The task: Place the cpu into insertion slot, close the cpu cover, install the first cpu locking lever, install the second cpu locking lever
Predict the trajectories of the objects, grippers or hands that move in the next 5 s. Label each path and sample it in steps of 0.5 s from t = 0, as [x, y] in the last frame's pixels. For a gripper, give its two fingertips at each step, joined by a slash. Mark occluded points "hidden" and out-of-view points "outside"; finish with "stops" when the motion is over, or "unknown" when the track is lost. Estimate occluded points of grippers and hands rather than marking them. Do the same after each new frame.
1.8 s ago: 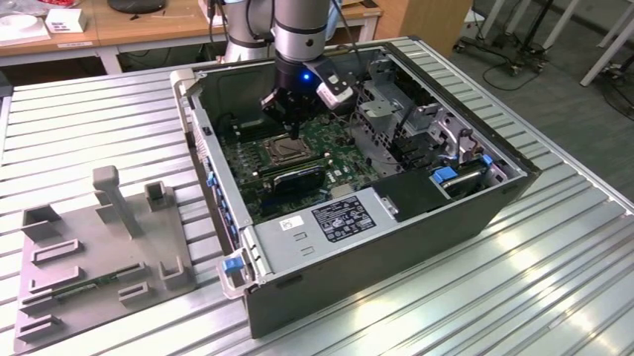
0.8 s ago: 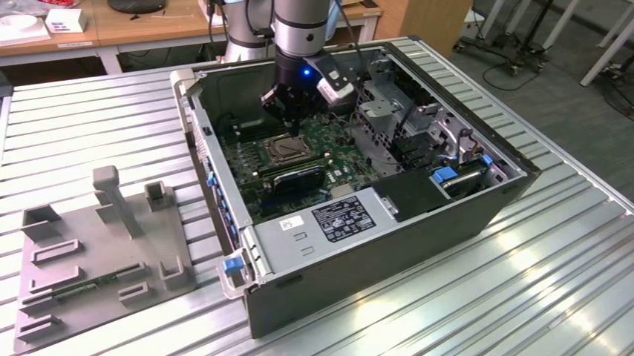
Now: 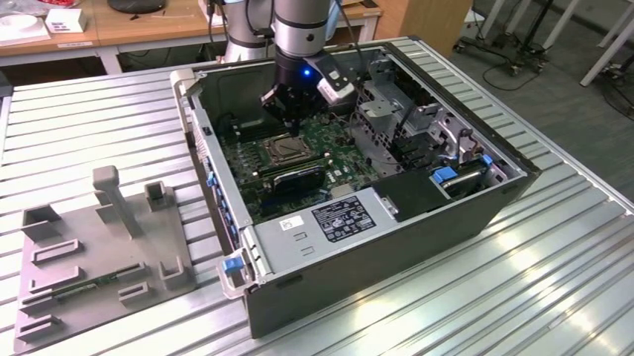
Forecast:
gripper: [295, 135]/[295, 135] [296, 136]/[296, 136] [298, 139]/[297, 139] [300, 142]/[300, 142] [301, 145]/[301, 145] [299, 146]/[299, 146] [296, 148]/[295, 148] stops

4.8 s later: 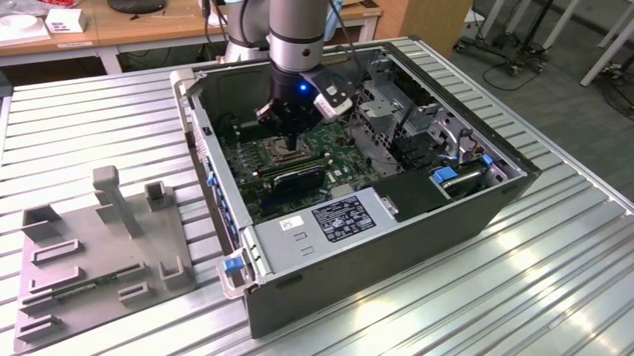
gripper: [293, 148]/[292, 149] [292, 148]/[292, 149] [292, 148]/[292, 149] [292, 149]/[291, 149] [289, 150]/[289, 150] [287, 152]/[287, 152] [285, 154]/[285, 154] [284, 157]/[283, 157] [282, 160]/[282, 160] stops

